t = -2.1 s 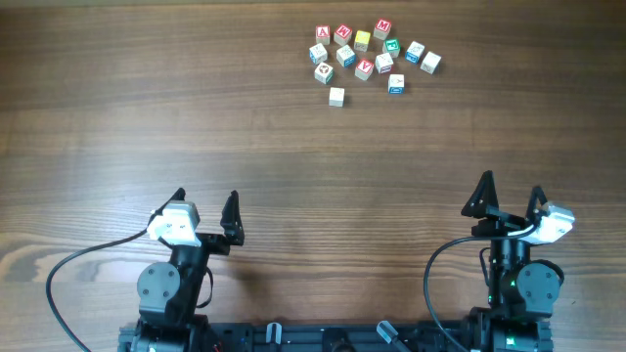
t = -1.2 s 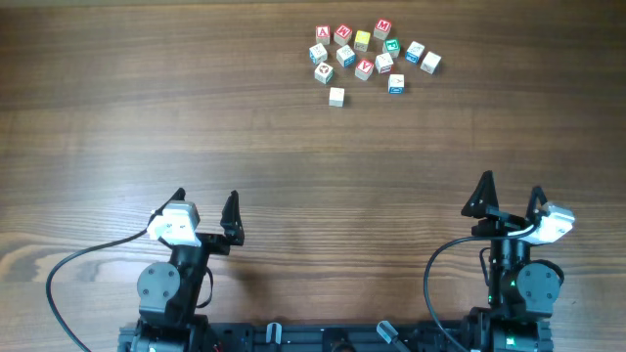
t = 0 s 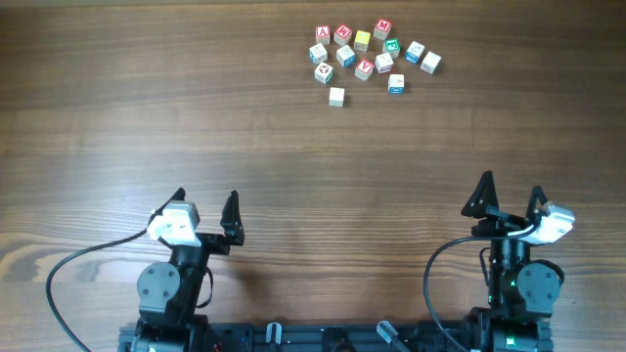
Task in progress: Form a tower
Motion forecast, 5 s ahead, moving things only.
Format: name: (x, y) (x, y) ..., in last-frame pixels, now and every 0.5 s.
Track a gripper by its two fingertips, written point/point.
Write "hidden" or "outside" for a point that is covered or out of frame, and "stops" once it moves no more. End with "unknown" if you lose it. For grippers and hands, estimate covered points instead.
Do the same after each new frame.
left gripper: (182, 189)/(235, 191) (192, 187)/(244, 194) (195, 164)/(246, 173) (223, 147)/(271, 159) (236, 99)/(284, 110) (287, 56)/(324, 65) (312, 52)/(337, 58) (314, 66)/(334, 73) (320, 71)/(339, 77) (337, 92)/(357, 96) (338, 119)/(358, 121)

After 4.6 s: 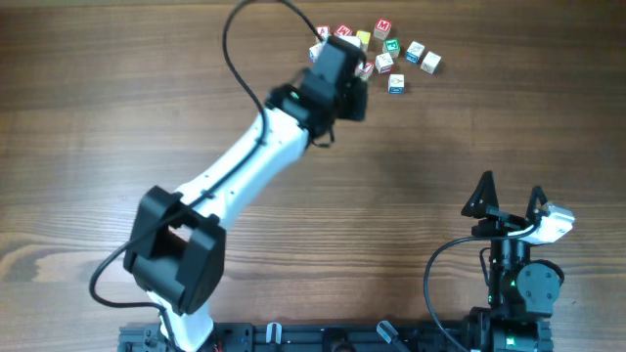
left gripper: (340, 96)/(361, 100) (338, 124)/(357, 126) (338, 138)/(358, 139) (335, 139)/(360, 142) (325, 138)/(366, 144) (301, 123)/(352, 126) (200, 111)/(243, 120) (163, 136)/(204, 145) (146, 170)/(188, 177) (129, 203)/(172, 209) (214, 164)/(251, 168)

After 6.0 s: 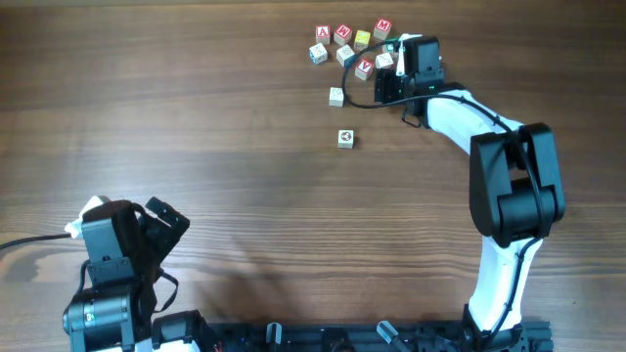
left gripper: (383, 85)/(409, 85) (381, 88)/(403, 88) (376, 92)/(398, 94) (367, 101)/(388, 103) (352, 117)/(373, 118) (336, 133)/(357, 133) (336, 134)/(357, 134) (336, 133)/(357, 133) (333, 133)/(359, 133) (328, 110)/(367, 111) (329, 72)/(373, 76)

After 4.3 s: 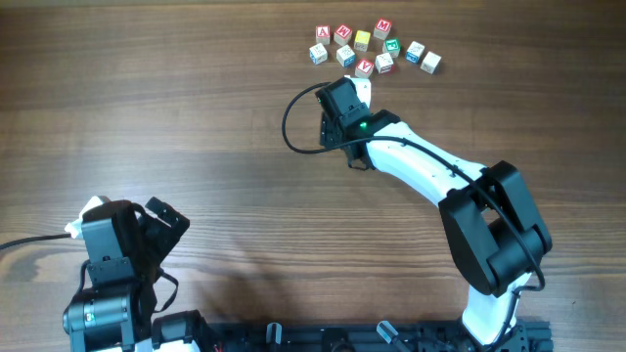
left gripper: (329, 133)/(363, 133) (328, 74)/(373, 77) (330, 69)/(373, 75) (340, 66)/(374, 75) (357, 67)/(381, 74) (368, 68)/(391, 72) (371, 76)/(392, 78) (343, 109)/(364, 110) (336, 122)/(358, 122) (336, 125)/(358, 125) (330, 128)/(362, 128)

